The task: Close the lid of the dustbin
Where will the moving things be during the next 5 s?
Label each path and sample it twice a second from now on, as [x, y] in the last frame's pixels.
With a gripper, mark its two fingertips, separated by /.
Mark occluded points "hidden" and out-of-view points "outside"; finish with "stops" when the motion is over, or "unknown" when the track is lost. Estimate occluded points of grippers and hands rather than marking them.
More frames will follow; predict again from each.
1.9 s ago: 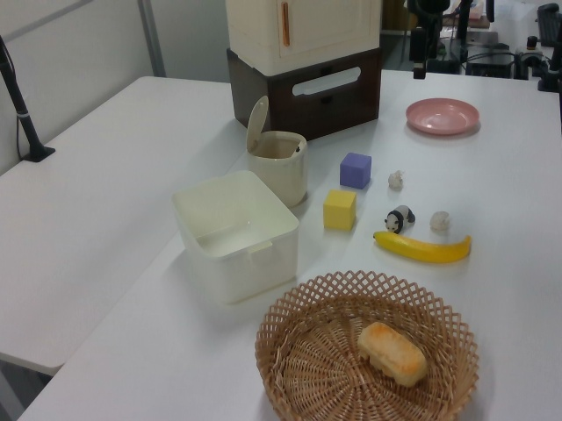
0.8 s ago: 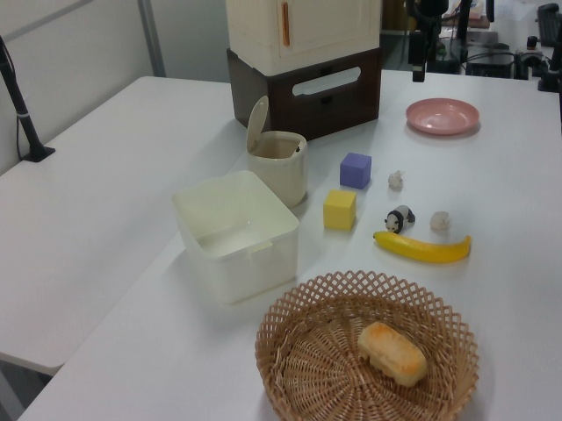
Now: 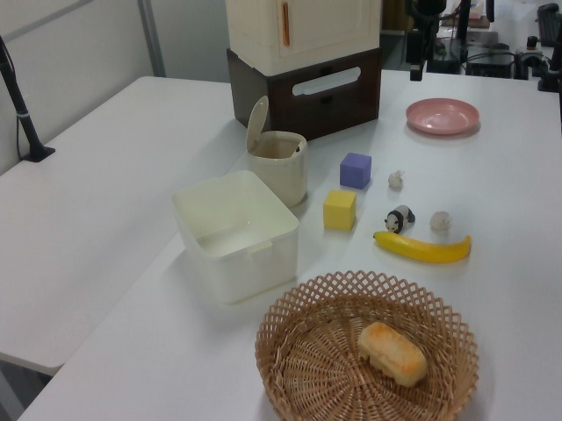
gripper: [427, 61]/[416, 81] [423, 62]/[411, 81] [417, 60]/[406, 80] [410, 72]/[406, 79] [408, 76]/[408, 76] [385, 73]/[384, 73] [341, 74]/[341, 74] [305, 66]/[305, 66] [280, 82]/[279, 83] [268, 87]/[268, 87] [258, 81]/[258, 82]

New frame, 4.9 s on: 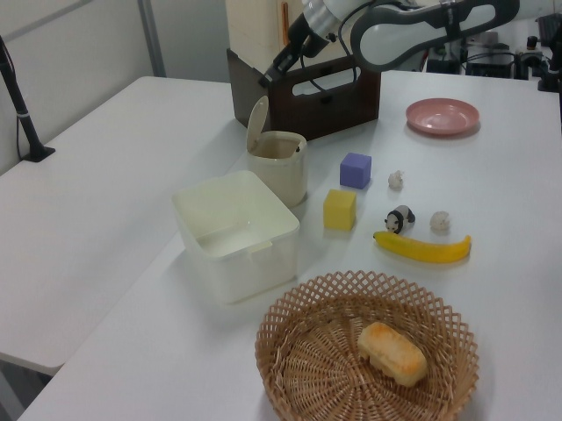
cream dustbin lid: [257, 124] [257, 124] [257, 124] [263, 126] [268, 132] [275, 141] stops
gripper: [262, 84]/[262, 84] [250, 85]/[250, 85] [251, 94]/[251, 94] [263, 108]/[263, 108] [273, 119]/[273, 119] [280, 137]/[280, 137] [282, 146]/[282, 146] [288, 141]/[288, 141] [320, 103]/[319, 104] [384, 70]/[384, 71] [413, 54]/[410, 60]

